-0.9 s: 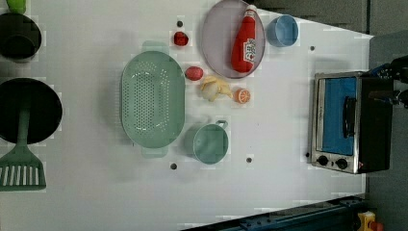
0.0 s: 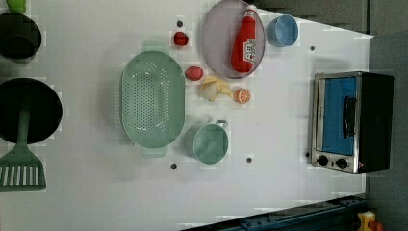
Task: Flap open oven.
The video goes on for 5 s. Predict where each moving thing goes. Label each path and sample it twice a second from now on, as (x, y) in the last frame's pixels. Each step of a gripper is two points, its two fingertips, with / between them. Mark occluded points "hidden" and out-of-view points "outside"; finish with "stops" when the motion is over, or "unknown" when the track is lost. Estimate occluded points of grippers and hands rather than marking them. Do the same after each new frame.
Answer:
blue oven door with black handle: (339, 116) (339, 116) (339, 116) (339, 116) (339, 116) (339, 116) (339, 116) (331, 116) (321, 115) (306, 114) (305, 114)
robot gripper: outside (397, 144)/(393, 137) outside (392, 124)/(391, 121) (365, 121)/(365, 118) (352, 122)/(352, 119) (350, 123)/(350, 119) (334, 121)/(334, 117) (315, 118)/(315, 114) (293, 118)/(293, 114) (300, 110)/(299, 105)

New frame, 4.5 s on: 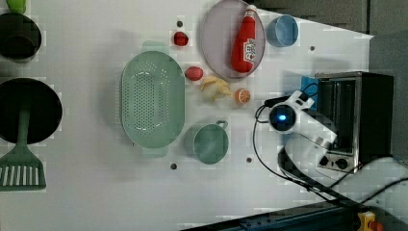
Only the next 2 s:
robot gripper: (293, 118)/(293, 114) (300, 110)/(299, 105) (307, 102)/(305, 97) (320, 96)/(317, 90) (368, 105)/(368, 98)

